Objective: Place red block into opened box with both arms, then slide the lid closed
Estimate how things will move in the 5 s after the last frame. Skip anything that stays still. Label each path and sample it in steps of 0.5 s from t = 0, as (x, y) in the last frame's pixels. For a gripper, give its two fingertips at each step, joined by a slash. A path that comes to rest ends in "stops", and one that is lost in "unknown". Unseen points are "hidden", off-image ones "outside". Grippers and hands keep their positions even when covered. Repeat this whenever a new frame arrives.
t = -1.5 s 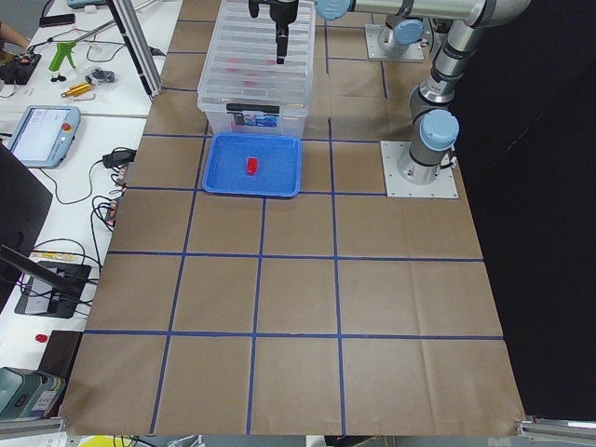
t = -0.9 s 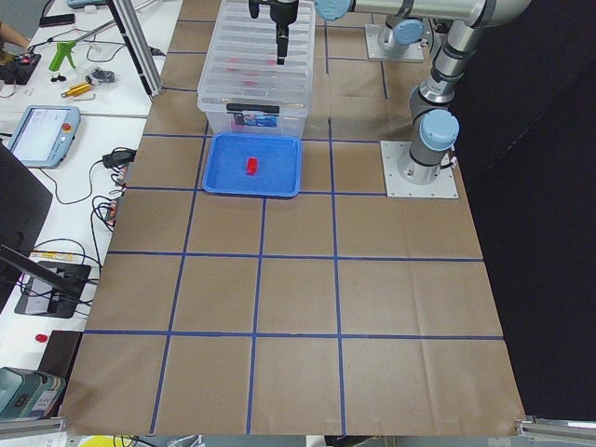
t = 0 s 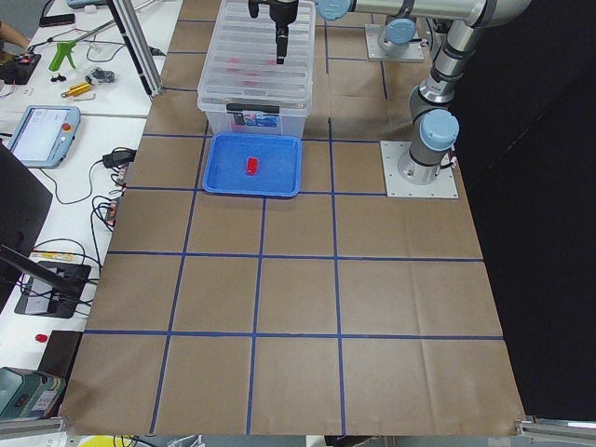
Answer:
clear ribbed plastic lid: (260, 47) (260, 47) (260, 46) (261, 45) (262, 39) (263, 34) (264, 28) (265, 24) (265, 20) (265, 16) (266, 13)
black two-finger gripper: (280, 64)/(282, 54) (279, 67)/(281, 56) (277, 69)/(279, 59) (276, 72)/(278, 61) (272, 78)/(276, 65) (268, 84)/(274, 69) (261, 92)/(273, 77) (243, 108)/(270, 99) (235, 129)/(263, 124) (229, 149)/(257, 147) (234, 159)/(259, 156)

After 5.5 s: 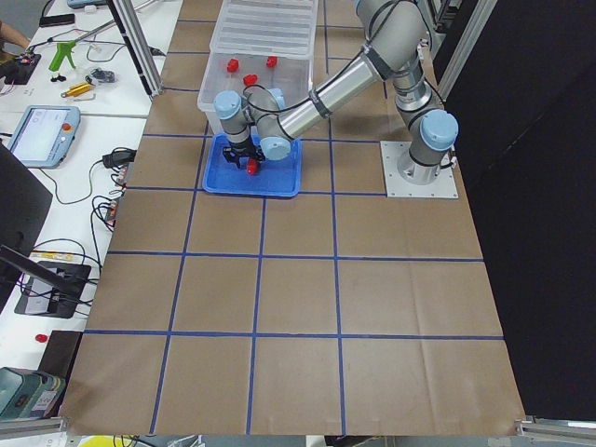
red block: (251, 166) (250, 147) (248, 128) (250, 111) (254, 97) (257, 95) (258, 102) hidden hidden hidden hidden
black two-finger gripper: (238, 168)/(261, 164) (239, 149)/(258, 146) (240, 130)/(256, 127) (243, 113)/(257, 111) (248, 98)/(261, 95) (250, 96)/(263, 93) (251, 104)/(264, 101) (245, 104)/(267, 101) (246, 96)/(267, 91) (254, 83)/(267, 76) (262, 70)/(267, 60)

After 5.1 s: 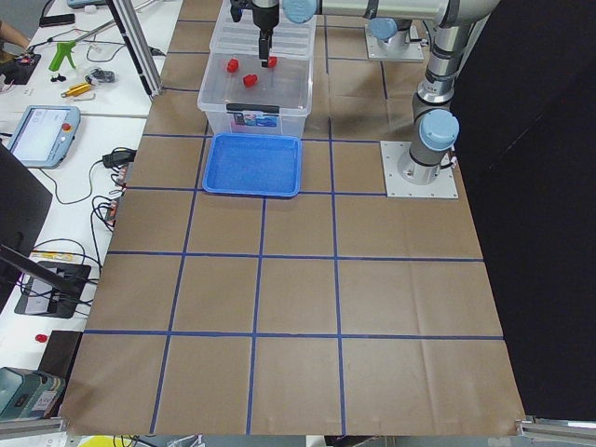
clear ribbed plastic lid: (266, 10) (266, 11) (266, 11) (266, 12) (266, 16) (265, 20) (264, 26) (263, 31) stops
black two-finger gripper: (264, 67)/(267, 56) (271, 66)/(273, 55) (278, 65)/(280, 55) stops

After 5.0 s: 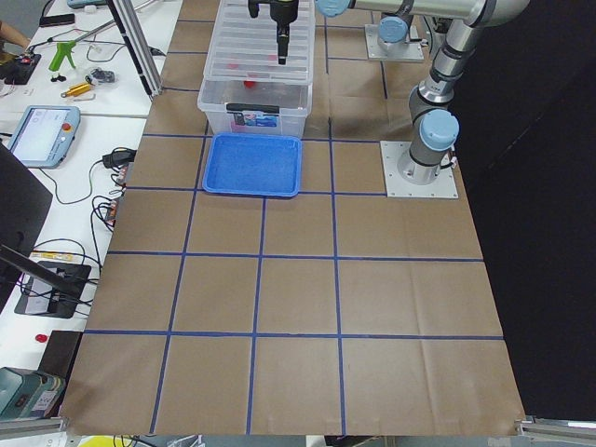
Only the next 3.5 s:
clear ribbed plastic lid: (263, 34) (261, 41) (260, 48) stops

